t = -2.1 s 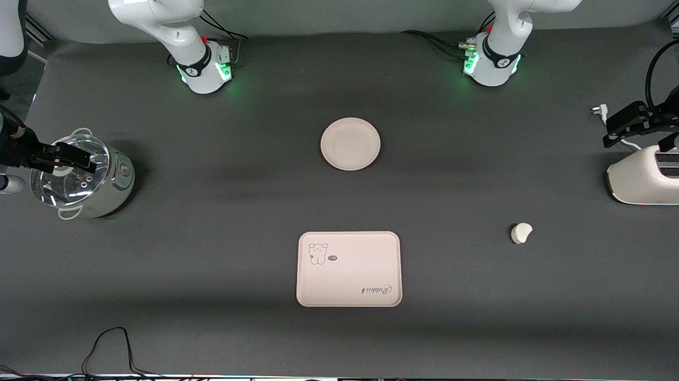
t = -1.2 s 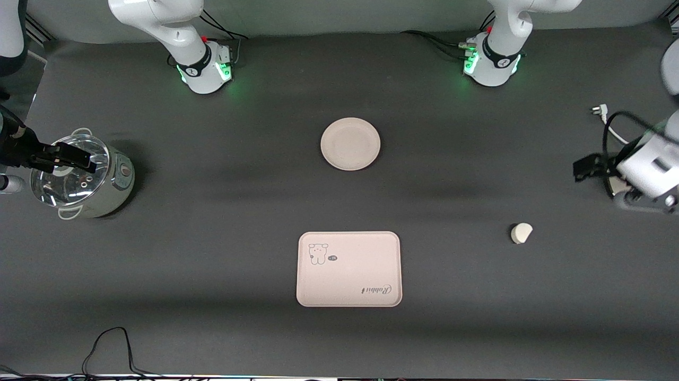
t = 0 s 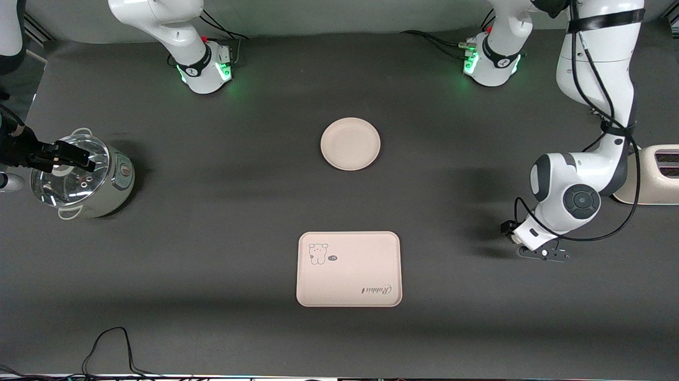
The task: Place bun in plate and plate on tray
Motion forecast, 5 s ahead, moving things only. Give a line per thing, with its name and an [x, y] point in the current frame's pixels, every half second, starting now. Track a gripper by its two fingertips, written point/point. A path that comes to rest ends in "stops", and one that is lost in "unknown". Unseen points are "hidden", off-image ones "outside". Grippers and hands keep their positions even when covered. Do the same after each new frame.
robot's left gripper: [509, 233]/[539, 237] [513, 234]/[526, 235] [522, 232]/[525, 233] [494, 183]/[498, 183] [377, 151]/[381, 151] [350, 146]/[353, 145] [348, 149]/[352, 149] [340, 150]/[364, 147] [345, 153]/[371, 149] [339, 161]/[368, 157] [380, 186]/[415, 182]
robot's right gripper: [53, 169]/[92, 168] [53, 168]/[92, 168] [54, 168]/[93, 168] [54, 168]/[93, 168] [54, 168]/[93, 168] [56, 168]/[94, 168] [56, 168]/[95, 168] [57, 168]/[95, 168] [57, 168]/[95, 167] [58, 165]/[96, 164] [94, 163]/[132, 160]

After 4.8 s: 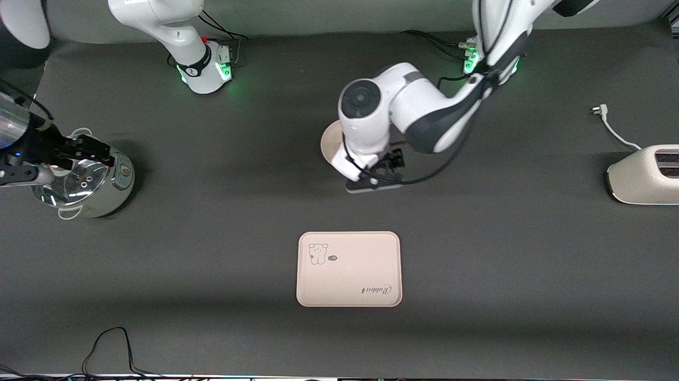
robot's left gripper: [358, 175]/[391, 171] [435, 204]/[475, 203] [565, 196]/[613, 199] [600, 172]/[649, 173] [604, 172]/[653, 174] [600, 172]/[648, 174] [597, 172]/[645, 174] stops
robot's right gripper: [73, 166]/[111, 163] [141, 149]/[179, 147] [254, 106]/[292, 106] [297, 98]/[333, 95] [299, 125]/[328, 121] [302, 139]/[329, 135] [306, 147]/[330, 144] [308, 146]/[332, 143] [314, 147]/[327, 146] [319, 147]/[324, 147] [322, 145]/[323, 145]

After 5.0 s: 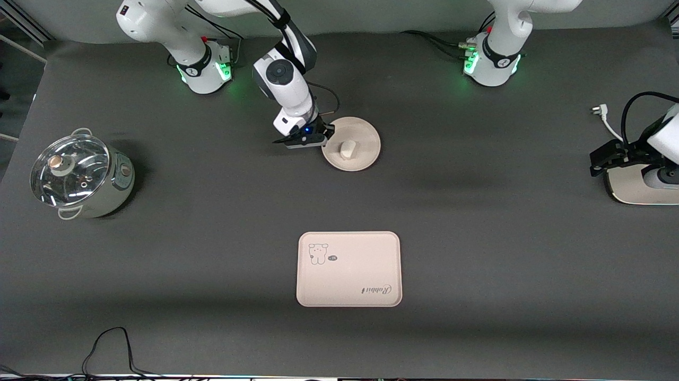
white bun: [348, 149] [350, 143] [353, 133] [353, 152] [358, 217] [356, 264] [354, 274] stops
round beige plate: [351, 144] [352, 137] [355, 126] [356, 145] [362, 208] [362, 255] [358, 267] stops
robot's left gripper: [594, 172]/[642, 175] [591, 172]/[639, 175] [589, 172]/[636, 175] [589, 172]/[636, 175] [588, 172]/[636, 175] [588, 169]/[635, 172] [587, 167]/[634, 170] [588, 167]/[635, 170] [588, 166]/[635, 169] [601, 166]/[649, 168] [604, 161]/[655, 164]
robot's right gripper: [322, 145]/[323, 144] [322, 139]/[323, 139] [322, 127]/[323, 126] [321, 148]/[323, 148] [326, 210]/[327, 210] [324, 254]/[326, 254] [326, 266]/[327, 266] [324, 264]/[325, 265] [321, 265]/[329, 265] [305, 256]/[333, 257] [203, 224]/[239, 227]

